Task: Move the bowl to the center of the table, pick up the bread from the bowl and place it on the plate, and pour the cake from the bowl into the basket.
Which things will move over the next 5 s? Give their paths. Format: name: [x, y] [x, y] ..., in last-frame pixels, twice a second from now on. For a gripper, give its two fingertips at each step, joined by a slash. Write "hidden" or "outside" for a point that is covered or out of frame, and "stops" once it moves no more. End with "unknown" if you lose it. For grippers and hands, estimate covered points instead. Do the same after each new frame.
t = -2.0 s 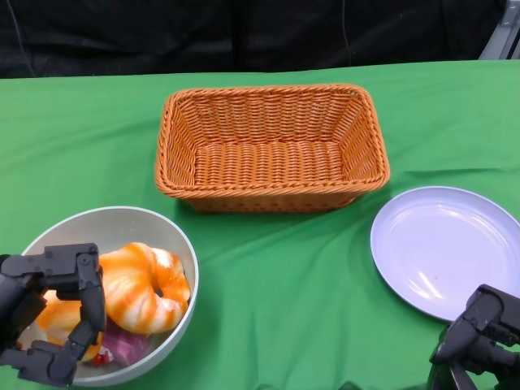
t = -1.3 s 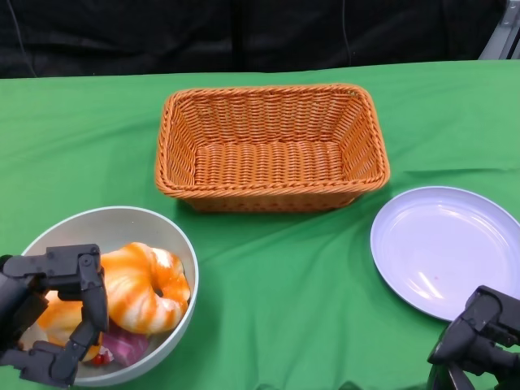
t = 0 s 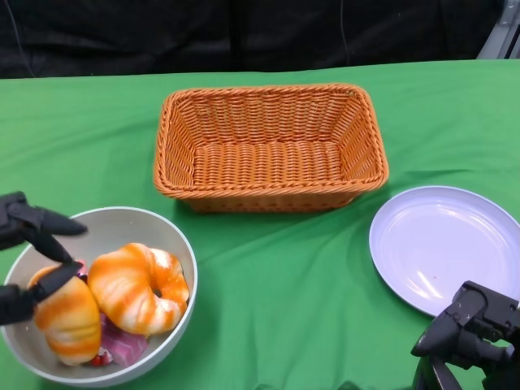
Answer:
grey bowl: [98, 297] [98, 297] [98, 297] [98, 297] [98, 297] [103, 298] [124, 300] [149, 302] [184, 302] [212, 305] [231, 308]
croissant bread: [139, 288] [139, 288] [139, 288] [139, 288] [139, 288] [143, 288] [162, 288] [184, 288] [215, 285] [241, 288] [258, 290]
croissant bread: [65, 315] [65, 315] [65, 315] [65, 315] [65, 315] [70, 316] [93, 322] [120, 328] [157, 333] [185, 339] [205, 342]
salmon pink cake slice: [75, 291] [75, 291] [75, 291] [75, 291] [75, 291] [78, 292] [97, 298] [116, 304] [140, 312] [167, 317] [184, 321]
purple cake slice: [115, 341] [115, 341] [115, 341] [115, 341] [115, 341] [119, 342] [142, 345] [168, 347] [202, 346] [230, 349] [248, 352]
left gripper: [80, 265]/[87, 230] [23, 270]/[34, 225] outside outside outside outside outside [29, 235]/[64, 257] [52, 244]/[94, 271] [80, 253]/[119, 279] [102, 260]/[139, 284]
right gripper: [431, 360]/[413, 352] [426, 360]/[408, 352] [417, 361]/[401, 352] [408, 361]/[394, 352] [404, 358]/[389, 350] [400, 358]/[386, 350] [399, 359]/[385, 352] [397, 360]/[383, 353] [391, 361]/[379, 353] [386, 362]/[375, 353] [385, 362]/[374, 353]

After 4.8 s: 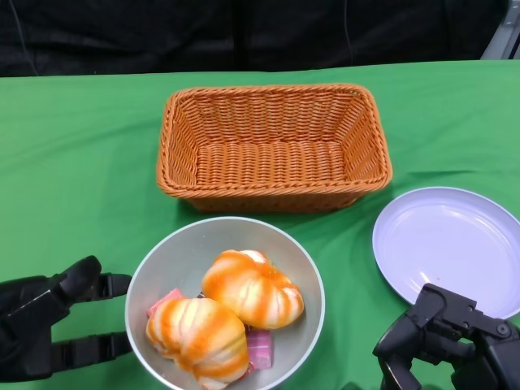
grey bowl: [225, 307] [240, 309] [255, 307] [275, 303] [271, 301] [266, 301] stops
croissant bread: [253, 289] [266, 292] [282, 292] [301, 291] [298, 291] stops
croissant bread: [199, 341] [213, 342] [226, 339] [241, 328] [236, 323] [232, 321] stops
salmon pink cake slice: [179, 321] [192, 321] [207, 317] [223, 305] [223, 300] stops
purple cake slice: [243, 351] [256, 353] [268, 353] [280, 349] [276, 347] stops
left gripper: [96, 259]/[133, 284] [110, 260]/[148, 284] [127, 254]/[164, 276] [144, 241]/[180, 257] [114, 227]/[131, 219] [83, 213]/[94, 193] [57, 221]/[79, 218] [60, 232]/[74, 233] [68, 234]/[78, 235] [76, 239]/[84, 238] [81, 245]/[88, 244]
right gripper: [386, 362]/[375, 353] [383, 362]/[372, 353] [380, 362]/[370, 353] [379, 362]/[368, 353] [382, 362]/[371, 354] [388, 365]/[378, 357] [404, 363]/[389, 348] [381, 356]/[363, 280] [338, 354]/[320, 254] [297, 352]/[279, 260] [290, 347]/[273, 258]

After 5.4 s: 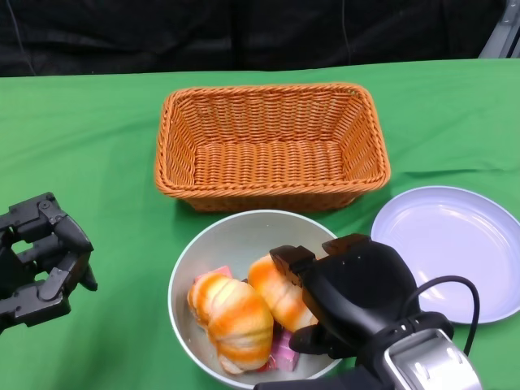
croissant bread: [295, 291] [293, 289] [291, 287] [294, 274] [306, 245] [319, 215] [355, 212] [408, 226] [461, 240] [457, 251] [449, 276]
croissant bread: [232, 321] [233, 322] [235, 322] [238, 322] [242, 322] [246, 321] stops
purple cake slice: [273, 347] [274, 346] [275, 345] [276, 343] [279, 340] [282, 337] stops
left gripper: [83, 252]/[91, 250] [84, 255]/[92, 253] [85, 258]/[92, 257] [86, 259]/[94, 259] [89, 260]/[96, 259] [91, 261]/[98, 260] [89, 260]/[97, 259] [84, 259]/[93, 258] [80, 258]/[89, 257] stops
right gripper: [289, 343]/[271, 253] [287, 334]/[266, 256] [284, 326]/[262, 258] [291, 308]/[268, 246] [311, 277]/[291, 211] [331, 245]/[314, 177] [369, 242]/[355, 176] [419, 258]/[409, 198] [469, 274]/[462, 219] [460, 283]/[451, 231] [457, 306]/[440, 254]

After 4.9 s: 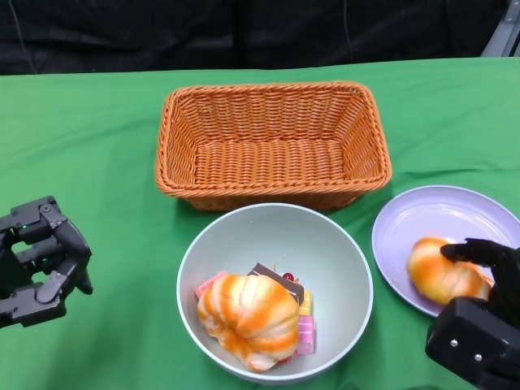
left gripper: [80, 257]/[89, 255] [80, 257]/[89, 255] [80, 257]/[89, 255] [81, 258]/[90, 256] [82, 259]/[91, 258] [86, 259]/[95, 257] [92, 260]/[101, 258] [99, 261]/[108, 260] [99, 265]/[108, 263] [99, 267]/[108, 266] [99, 269]/[109, 267]
right gripper: [455, 304]/[440, 249] [463, 313]/[438, 274] [455, 314]/[444, 263] [427, 305]/[429, 220] [392, 288]/[395, 188] [344, 282]/[335, 183] [308, 295]/[290, 205] [271, 325]/[241, 245] [262, 339]/[231, 266] [261, 341]/[231, 272] [258, 340]/[227, 274]

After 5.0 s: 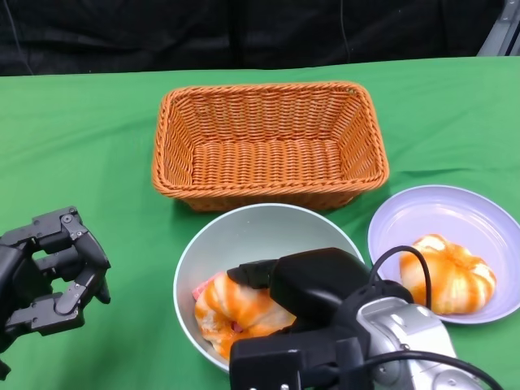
croissant bread: [245, 319] [244, 318] [250, 317] [267, 287] [284, 268] [323, 241] [397, 225] [441, 232] [455, 245] [457, 249] [457, 248]
right gripper: [258, 340]/[227, 274] [256, 332]/[227, 265] [258, 324]/[231, 267] [270, 290]/[251, 236] [286, 265]/[273, 214] [329, 239]/[325, 189] [402, 224]/[406, 179] [445, 231]/[456, 190] [455, 243]/[471, 204] [458, 249]/[475, 209] [459, 248]/[477, 208]

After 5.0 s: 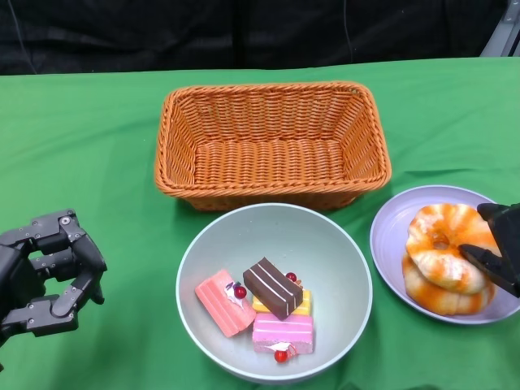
left gripper: [94, 271]/[105, 270] [93, 271]/[104, 270] [93, 271]/[104, 270] [94, 272]/[105, 271] [95, 273]/[106, 271] [119, 314]/[147, 282] [152, 370]/[205, 307] [158, 381]/[213, 352] [159, 382]/[209, 368] [161, 376]/[212, 358] [162, 372]/[214, 351]
right gripper: [459, 248]/[477, 208] [453, 239]/[479, 198] [458, 232]/[489, 185] [445, 215]/[465, 167] [431, 197]/[440, 149] [421, 243]/[407, 223] [426, 264]/[412, 252] [428, 257]/[416, 245] [424, 259]/[411, 247] stops

